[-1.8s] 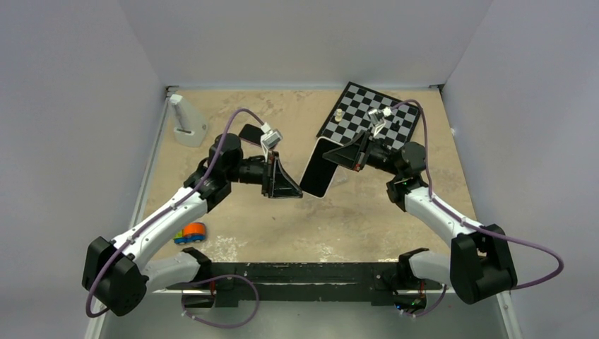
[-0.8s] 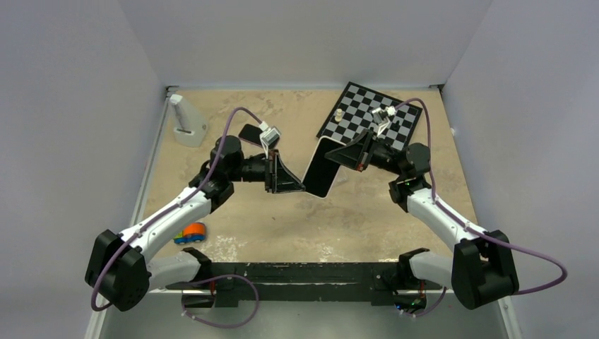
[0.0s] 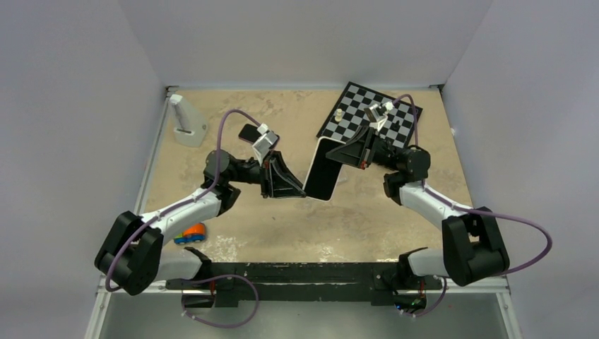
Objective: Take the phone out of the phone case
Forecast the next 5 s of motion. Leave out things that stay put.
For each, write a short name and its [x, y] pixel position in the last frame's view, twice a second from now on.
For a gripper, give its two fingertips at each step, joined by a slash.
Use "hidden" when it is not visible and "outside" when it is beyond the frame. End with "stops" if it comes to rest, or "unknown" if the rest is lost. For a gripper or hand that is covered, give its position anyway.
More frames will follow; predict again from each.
black smartphone: [324, 169] [324, 167] [321, 168] [320, 162] [320, 157] [322, 156] [323, 155] [324, 153] [322, 150] [316, 150] [314, 150]
cream phone case: [324, 169] [324, 167] [321, 168] [320, 162] [320, 157] [322, 156] [323, 155] [324, 153] [322, 150] [316, 150] [314, 150]
robot's left gripper: [307, 191]/[306, 193] [307, 189]/[307, 191] [308, 182]/[308, 182] [300, 195]/[301, 204] [302, 177]/[301, 181] [304, 177]/[303, 180] [304, 175]/[304, 179] [306, 174]/[306, 177] [311, 174]/[312, 179] [312, 171]/[313, 172] [300, 162]/[302, 163]
robot's right gripper: [326, 154]/[325, 154] [325, 151]/[324, 151] [318, 149]/[317, 149] [322, 141]/[321, 141] [321, 139]/[320, 139] [323, 138]/[322, 138] [322, 135]/[321, 136] [323, 133]/[321, 134] [313, 128]/[312, 128] [307, 125]/[307, 125] [307, 120]/[306, 121]

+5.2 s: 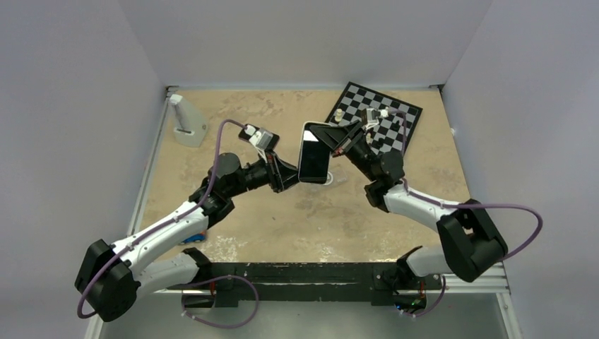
black smartphone: [314, 153] [335, 156] [330, 156] [330, 156] [330, 158] [330, 158] [331, 156] [332, 155] [332, 154] [332, 154] [329, 162]
cream phone case: [314, 153] [335, 155] [330, 155] [330, 155] [330, 157] [330, 157] [331, 155] [332, 155] [332, 154] [332, 153] [329, 160]
robot's left gripper: [304, 171]/[306, 173] [298, 188]/[299, 195] [308, 183]/[307, 184] [313, 182]/[312, 183] [313, 182]/[312, 183] [315, 185]/[315, 186] [318, 186]/[317, 186] [320, 186]/[320, 186] [320, 183]/[319, 182] [320, 181]/[319, 178] [319, 168]/[318, 165]
robot's right gripper: [311, 126]/[310, 127] [331, 129]/[331, 129] [325, 130]/[325, 130] [324, 130]/[324, 130] [324, 131]/[324, 131] [324, 132]/[324, 132] [325, 129]/[325, 130] [326, 130]/[326, 130] [327, 128]/[327, 128] [327, 129]/[328, 129] [324, 138]/[325, 138]

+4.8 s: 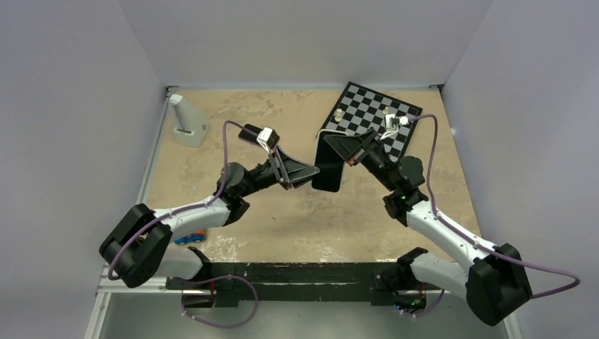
black smartphone: [329, 162] [328, 161] [323, 161] [313, 148] [304, 144] [303, 141] [305, 143] [308, 148] [310, 152] stops
cream phone case: [329, 160] [328, 159] [323, 159] [313, 148] [304, 144] [303, 141] [305, 143] [308, 148] [310, 152] stops
robot's left gripper: [320, 170]/[319, 167] [321, 169]/[319, 166] [322, 175]/[322, 174] [315, 162]/[315, 162] [307, 156]/[307, 156] [304, 152]/[304, 152] [308, 156]/[308, 156] [309, 162]/[309, 162] [310, 165]/[310, 165] stops
robot's right gripper: [324, 137]/[324, 137] [321, 136]/[321, 136] [311, 138]/[311, 138] [320, 151]/[325, 149] [327, 155]/[330, 155] [325, 163]/[330, 162] [322, 165]/[328, 162] [326, 170]/[331, 165] [329, 175]/[335, 170] [331, 177]/[336, 171] [324, 175]/[329, 169]

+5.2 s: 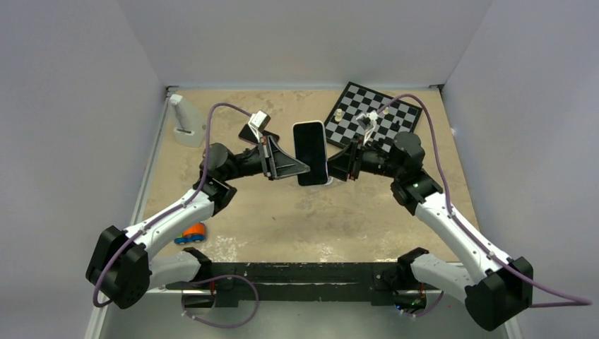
black smartphone: [311, 154] [299, 161] [260, 156] [248, 153] [248, 153] stops
cream phone case: [311, 153] [333, 129] [347, 147] [338, 163] [339, 178] [345, 193] [349, 206] [347, 206] [339, 202] [332, 199] [332, 199]
robot's left gripper: [310, 168]/[310, 168] [301, 174]/[301, 173] [261, 162]/[262, 161] [255, 157]/[255, 156] [255, 155]/[256, 152] [255, 162]/[258, 143] [253, 168]/[261, 146] [248, 158]/[264, 141] [257, 141]/[276, 133] [257, 144]/[277, 138] [254, 141]/[275, 138]
robot's right gripper: [318, 166]/[320, 163] [330, 140]/[331, 140] [349, 156]/[350, 157] [334, 174]/[334, 175] [338, 191]/[338, 192] [343, 211]/[343, 212] [345, 213]/[345, 213] [343, 216]/[343, 217] [328, 203]/[333, 213] [312, 198]/[325, 211] [349, 170]/[367, 173]

